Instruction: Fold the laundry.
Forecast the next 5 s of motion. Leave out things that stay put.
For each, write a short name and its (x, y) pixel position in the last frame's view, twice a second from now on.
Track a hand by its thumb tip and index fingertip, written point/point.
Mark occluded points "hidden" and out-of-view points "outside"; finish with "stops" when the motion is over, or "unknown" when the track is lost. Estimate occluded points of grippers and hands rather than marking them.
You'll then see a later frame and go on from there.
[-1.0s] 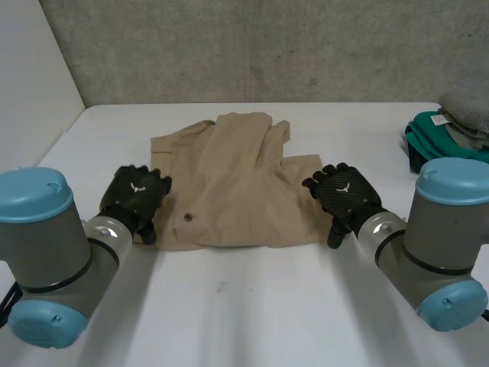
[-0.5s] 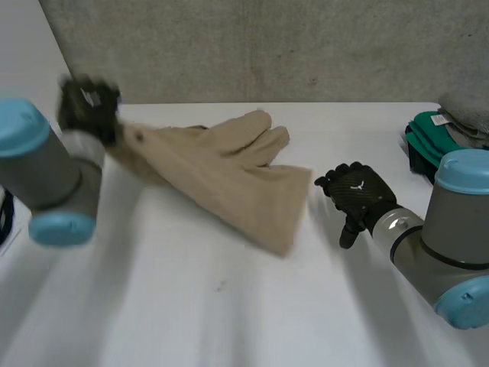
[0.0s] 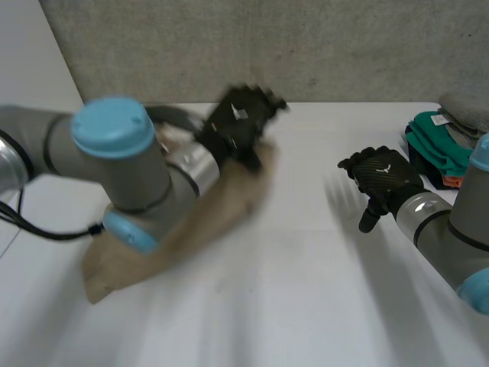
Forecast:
tan shorts: (180, 214) (191, 214) (199, 207) (208, 200) (215, 208) (217, 203) (218, 196) (187, 217) (192, 221) (212, 202) (233, 183)
left black robot hand: (256, 167)/(283, 106) (156, 240)/(171, 172) (122, 192)/(131, 148) (89, 144)/(91, 125) (170, 294)/(189, 232) (192, 256)/(206, 229) (162, 179)/(171, 159) (144, 144)/(146, 133) (141, 174)/(145, 162) (153, 186)/(158, 171) (164, 198)/(172, 180)
right black robot hand: (364, 228)/(341, 165) (304, 222)/(266, 177) (301, 186)/(277, 158) (299, 150)/(287, 139) (309, 192)/(296, 180) (313, 196)/(301, 183) (332, 184)/(318, 165) (334, 191)/(309, 146) (264, 251)/(251, 222) (285, 239)/(269, 210) (306, 228)/(286, 198)

